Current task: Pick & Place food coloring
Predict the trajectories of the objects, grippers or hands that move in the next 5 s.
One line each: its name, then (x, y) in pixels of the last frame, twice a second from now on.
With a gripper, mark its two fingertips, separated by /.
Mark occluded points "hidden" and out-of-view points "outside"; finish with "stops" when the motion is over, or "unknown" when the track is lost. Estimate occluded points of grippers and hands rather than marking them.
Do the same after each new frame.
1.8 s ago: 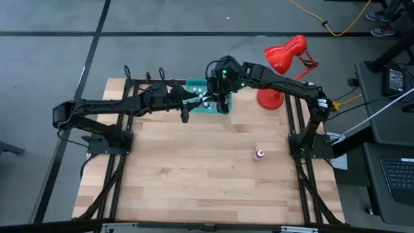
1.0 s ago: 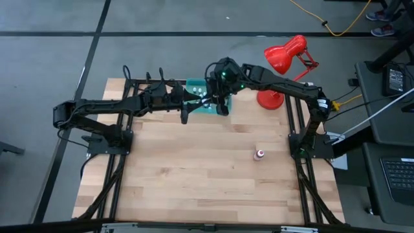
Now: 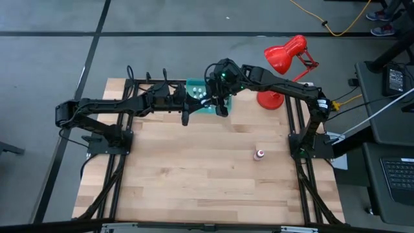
small white-capped food coloring bottle: (202, 103) (201, 99) (192, 82) (189, 76) (190, 74) (194, 74) (197, 73) (201, 74) (204, 77) (207, 79) (208, 78)
robot's left gripper: (204, 102)/(204, 105) (204, 99)/(205, 102) (193, 79)/(194, 81) (190, 74)/(191, 76) (192, 73)/(193, 75) (195, 73)/(196, 76) (202, 72)/(203, 74) (203, 73)/(203, 75) (203, 74)/(204, 77) (205, 76)/(205, 80) (205, 77)/(205, 79)
robot's right gripper: (204, 105)/(203, 101) (203, 100)/(202, 95) (207, 89)/(207, 85) (196, 79)/(196, 76) (198, 80)/(198, 72) (198, 80)/(197, 73) (199, 81)/(198, 74) (198, 82)/(198, 78) (198, 82)/(198, 79) (197, 83)/(197, 82) (198, 82)/(198, 82)

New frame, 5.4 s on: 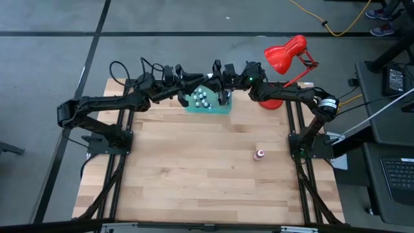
small white-capped food coloring bottle: (208, 78) (209, 76) (207, 82) (207, 91) (209, 100) stops
pink food coloring bottle: (259, 155) (259, 155) (259, 155) (259, 155) (259, 155) (259, 155) (259, 155) (259, 155) hidden (250, 153) (233, 117)
robot's left gripper: (204, 75)/(205, 78) (205, 75)/(207, 80) (206, 77)/(207, 82) (207, 85)/(208, 90) (202, 101)/(203, 106) (176, 96)/(177, 102) (174, 100)/(176, 105) stops
robot's right gripper: (198, 82)/(198, 82) (198, 84)/(198, 84) (197, 89)/(197, 88) (197, 96)/(196, 95) (202, 105)/(202, 104) (228, 103)/(228, 103) (262, 132)/(262, 132) (255, 151)/(258, 143) (257, 159)/(262, 152) (254, 158)/(257, 153) (234, 119)/(237, 115)

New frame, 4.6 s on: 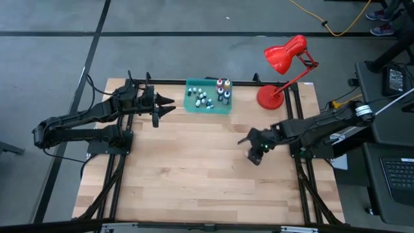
pink food coloring bottle: (250, 153) (228, 108) hidden hidden hidden hidden hidden (219, 103) stops
robot's left gripper: (175, 101)/(176, 107) (175, 101)/(176, 106) (175, 100)/(176, 106) (174, 100)/(176, 105) (174, 98)/(176, 103) (175, 99)/(176, 105) (168, 108)/(168, 109) (168, 128)/(168, 128) stops
robot's right gripper: (250, 155)/(253, 151) (230, 112)/(233, 107) (217, 104)/(219, 99) (220, 106)/(222, 101) (219, 110)/(221, 105) (214, 102)/(217, 95) (204, 100)/(205, 99) (214, 98)/(214, 98) (240, 126)/(240, 126) (271, 147)/(271, 147) (262, 146)/(262, 146)

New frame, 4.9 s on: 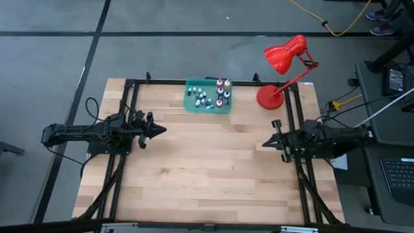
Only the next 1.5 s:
robot's right gripper: (263, 146)/(263, 146) (257, 143)/(257, 141) stops

